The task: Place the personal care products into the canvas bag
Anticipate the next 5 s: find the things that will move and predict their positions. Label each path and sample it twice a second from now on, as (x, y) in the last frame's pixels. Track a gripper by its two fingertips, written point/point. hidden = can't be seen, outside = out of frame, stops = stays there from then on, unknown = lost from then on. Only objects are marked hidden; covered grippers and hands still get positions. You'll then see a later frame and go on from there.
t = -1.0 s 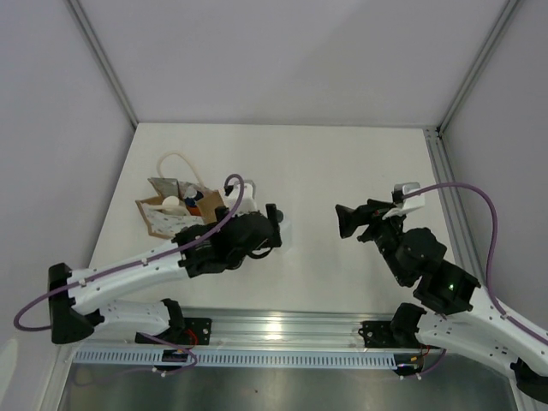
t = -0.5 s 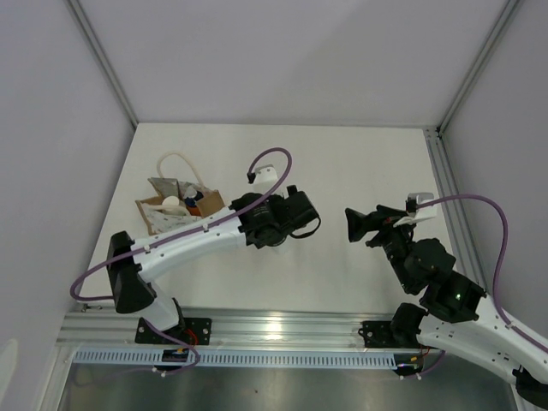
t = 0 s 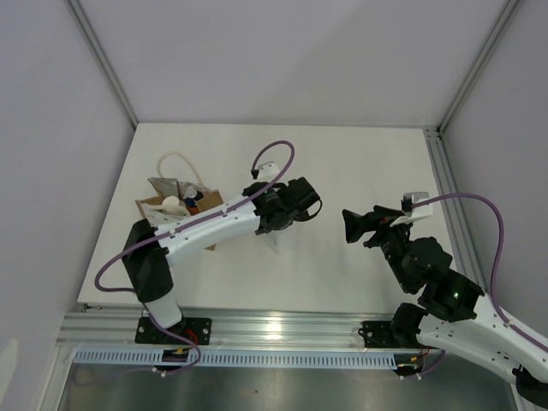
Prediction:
white bottle with dark cap: (275, 233) (276, 234) (252, 223) (220, 207) (183, 201) (178, 203) (180, 199) (185, 198) (186, 200) stops
robot's left gripper: (265, 223)/(295, 212) (267, 226)/(282, 221) (246, 222)/(260, 217) (210, 196)/(225, 186) (153, 194)/(167, 181) (151, 192)/(165, 180) (154, 185)/(168, 173) (161, 186)/(174, 174) (162, 190)/(174, 178) stops

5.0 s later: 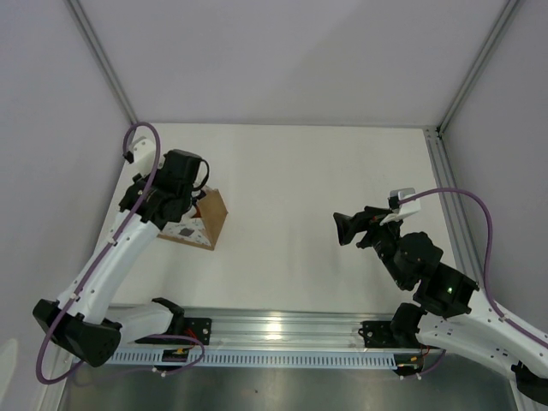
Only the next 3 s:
robot's left gripper: (160, 192)/(174, 181) (174, 202)/(187, 193) (175, 207)/(188, 197) (172, 210)/(188, 197) (168, 202)/(196, 184) (240, 186)/(270, 191) (254, 207)/(277, 222)
robot's right gripper: (335, 213)/(364, 207) (335, 213)/(364, 207) (335, 213)/(364, 207) (336, 212)/(365, 206) (335, 213)/(364, 207) (326, 214)/(357, 208) (319, 213)/(350, 208)

